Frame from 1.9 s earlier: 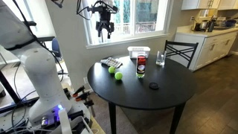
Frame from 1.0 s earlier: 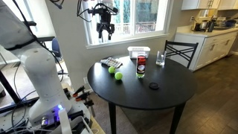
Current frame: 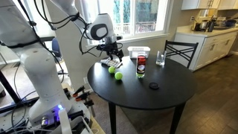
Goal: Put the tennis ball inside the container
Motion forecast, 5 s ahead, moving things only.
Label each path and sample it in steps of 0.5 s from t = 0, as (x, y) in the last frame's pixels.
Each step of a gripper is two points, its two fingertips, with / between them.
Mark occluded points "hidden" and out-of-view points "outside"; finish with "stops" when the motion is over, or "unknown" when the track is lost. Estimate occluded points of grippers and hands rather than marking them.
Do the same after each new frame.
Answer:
gripper: (121, 62)/(113, 60) (122, 68)/(114, 66) (121, 70)/(113, 67) (120, 78)/(112, 74) (123, 78)/(115, 75) (124, 77)/(116, 74) (124, 78)/(116, 76) (125, 77)/(117, 76) (125, 77)/(117, 75) (125, 77)/(117, 76) (124, 77)/(118, 76)

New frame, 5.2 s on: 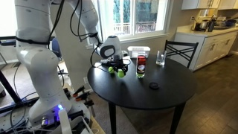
green tennis ball: (121, 73) (122, 60) (126, 49) (130, 46) (134, 48) (135, 47) (135, 47) (138, 46) (141, 47) (143, 49) (142, 50)
gripper: (125, 75)/(119, 74) (125, 60)/(119, 61) (131, 49)/(124, 50) (134, 46)/(128, 48) (139, 48)/(132, 49) (139, 48)/(132, 49) (139, 48)/(132, 49) (142, 47)/(135, 48) (146, 46)/(140, 48) (148, 49)/(141, 51) (147, 51)/(141, 52)

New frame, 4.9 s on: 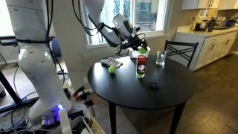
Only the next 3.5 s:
green tennis ball: (142, 50) (142, 51) (141, 51) (141, 51) (141, 54) (142, 60) (140, 64) (139, 67)

